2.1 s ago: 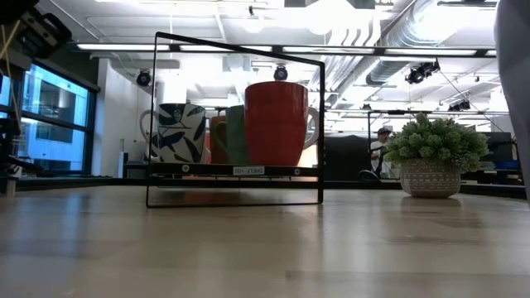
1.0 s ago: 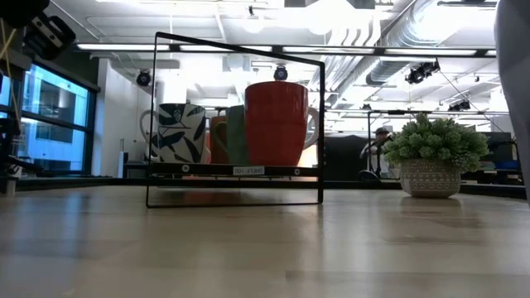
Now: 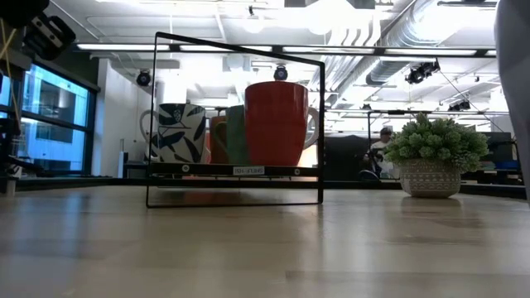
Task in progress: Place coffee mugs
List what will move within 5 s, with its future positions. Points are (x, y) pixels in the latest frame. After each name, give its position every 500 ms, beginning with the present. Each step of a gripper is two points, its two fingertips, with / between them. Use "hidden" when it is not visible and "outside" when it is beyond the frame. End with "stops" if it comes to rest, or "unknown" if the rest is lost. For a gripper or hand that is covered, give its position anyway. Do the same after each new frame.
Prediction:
yellow mug with white handle: hidden hidden (518, 29) (394, 22) (240, 12) (225, 45) (228, 68) (235, 80) (231, 101) (226, 104) (232, 119)
robot's right gripper: outside outside outside (383, 9)/(383, 10) (264, 35)/(264, 35) (230, 92)/(230, 92) (253, 106)/(253, 106) (265, 118)/(265, 118) (273, 136)/(273, 136) (265, 135)/(265, 135) (277, 150)/(277, 150)

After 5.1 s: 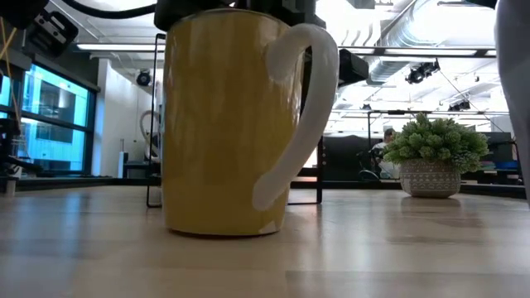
gray faceted mug: (520, 91) (520, 91) (520, 91) (520, 91) (520, 91) (518, 95) (506, 112) (495, 129) (462, 132) (308, 57) (247, 20)
robot's right gripper: (277, 151)/(277, 151) (257, 147)/(284, 152) (263, 66)/(290, 82) outside outside outside outside outside outside outside outside

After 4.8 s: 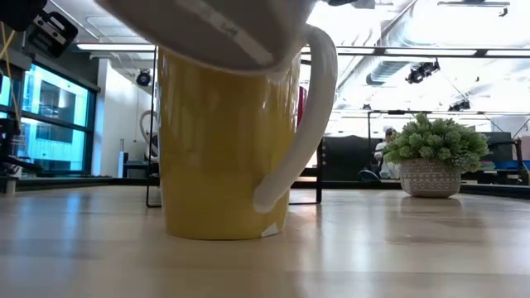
yellow mug with white handle: (230, 124) (227, 128) (225, 132) (224, 133) hidden hidden hidden hidden hidden hidden hidden
gray faceted mug: (215, 12) (295, 31) (374, 50) (352, 50) (290, 106) (258, 135) (251, 140) (249, 142) stops
robot's right gripper: outside (391, 5)/(391, 5) (408, 63)/(408, 63) (376, 50)/(376, 50) (303, 84)/(303, 84) (318, 135)/(318, 135) (307, 116)/(317, 126) (318, 24)/(343, 61) outside outside (427, 37)/(426, 44)

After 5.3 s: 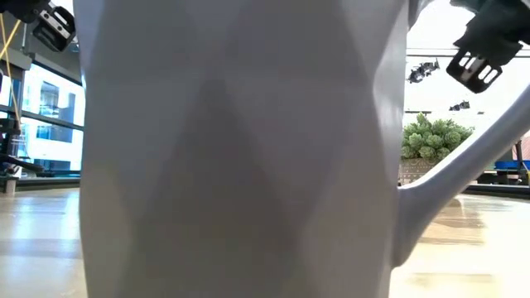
robot's left gripper: outside outside outside outside outside outside (194, 68)/(167, 45) (204, 112)/(180, 101) (225, 134)/(208, 128) (212, 130)/(209, 129) (243, 54)/(242, 53)
robot's right gripper: (463, 32)/(456, 44) outside outside outside/(413, 1) outside/(472, 2) (498, 13)/(485, 29) (498, 13)/(486, 29) (498, 14)/(487, 30) (508, 16)/(495, 32) (510, 24)/(497, 40) (510, 25)/(497, 41)

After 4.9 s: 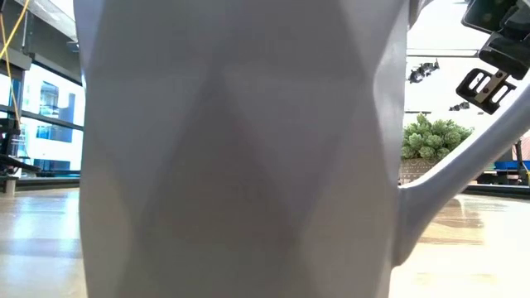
robot's left gripper: (223, 87)/(222, 86) outside outside outside (181, 49)/(181, 48) (180, 82)/(180, 82) (177, 104)/(177, 104) (191, 109)/(191, 109) (190, 113)/(190, 113) (186, 118)/(186, 118) (187, 119)/(187, 119)
robot's right gripper: (510, 25)/(497, 40) (510, 26)/(497, 42) (510, 26)/(497, 42) (509, 24)/(497, 40) (509, 23)/(496, 39) (508, 21)/(496, 37) (507, 13)/(495, 30) stops

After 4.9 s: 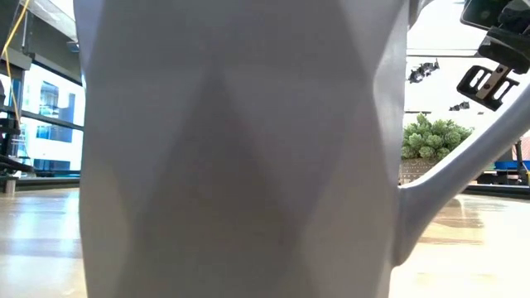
robot's left gripper: (187, 119)/(187, 119) (188, 120)/(188, 118) (176, 106)/(175, 102) (194, 68)/(193, 61) (160, 63)/(158, 57) (141, 61)/(141, 60) (144, 62)/(144, 62) (79, 50)/(79, 49) (98, 91)/(98, 91) (128, 102)/(128, 102) (146, 106)/(145, 106)
robot's right gripper: (507, 12)/(495, 28) (511, 10)/(499, 27) (512, 10)/(499, 27) (512, 10)/(499, 27) (511, 13)/(498, 30) (513, 17)/(501, 34) (513, 18)/(501, 34) (516, 16)/(504, 33) (517, 12)/(505, 30) (517, 9)/(505, 27) (521, 9)/(508, 26)

